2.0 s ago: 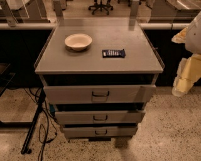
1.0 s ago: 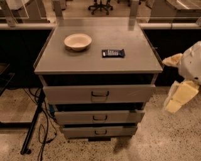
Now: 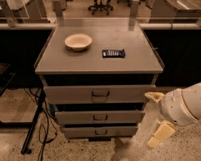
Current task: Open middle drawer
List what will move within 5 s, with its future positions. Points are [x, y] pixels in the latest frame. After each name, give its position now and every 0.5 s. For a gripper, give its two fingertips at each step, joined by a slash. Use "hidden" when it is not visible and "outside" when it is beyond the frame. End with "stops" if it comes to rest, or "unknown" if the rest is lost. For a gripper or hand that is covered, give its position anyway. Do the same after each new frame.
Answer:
robot gripper with yellow fingers: [145, 94]/[149, 147] [140, 92]/[142, 139] [140, 93]/[141, 136] [143, 94]/[142, 136] [146, 103]/[143, 143] [137, 111]/[136, 151] [129, 115]/[129, 155] [125, 113]/[125, 151] [122, 110]/[121, 147] [120, 104]/[119, 137] [120, 104]/[120, 136]

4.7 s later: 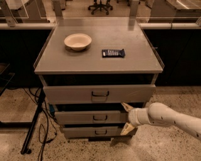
gray drawer with black handle: [100, 115] [100, 115] [100, 115] [100, 115] [100, 115] [100, 115] [100, 115] [100, 116] [100, 119] stops
robot gripper with yellow fingers: [122, 103]/[121, 135] [120, 105]/[120, 136] [120, 109]/[120, 141] [121, 109]/[121, 141] [121, 106]/[121, 137] [120, 107]/[120, 137] [119, 108]/[118, 133] [118, 110]/[116, 129] [117, 116]/[116, 128] [117, 118]/[116, 126] [117, 117]/[116, 125]

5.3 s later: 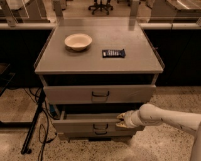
robot gripper with yellow fingers: [117, 117]/[116, 125] [118, 114]/[117, 130] [119, 116]/[118, 134] [125, 130]/[125, 139] [131, 139]/[132, 143] [125, 124]/[125, 131] [118, 111]/[119, 133] [121, 107]/[121, 140] [121, 108]/[121, 141] [120, 110]/[121, 140] [120, 115]/[120, 135]

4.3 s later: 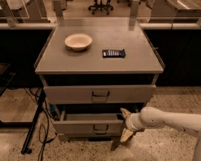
robot gripper with yellow fingers: [121, 108]/[121, 141] [120, 113]/[120, 136] [120, 118]/[120, 131] [120, 122]/[120, 129] [120, 125]/[120, 132] [120, 125]/[120, 132] [120, 125]/[120, 131] [121, 123]/[120, 130] [121, 123]/[120, 130] [121, 123]/[120, 130] [121, 121]/[121, 133]

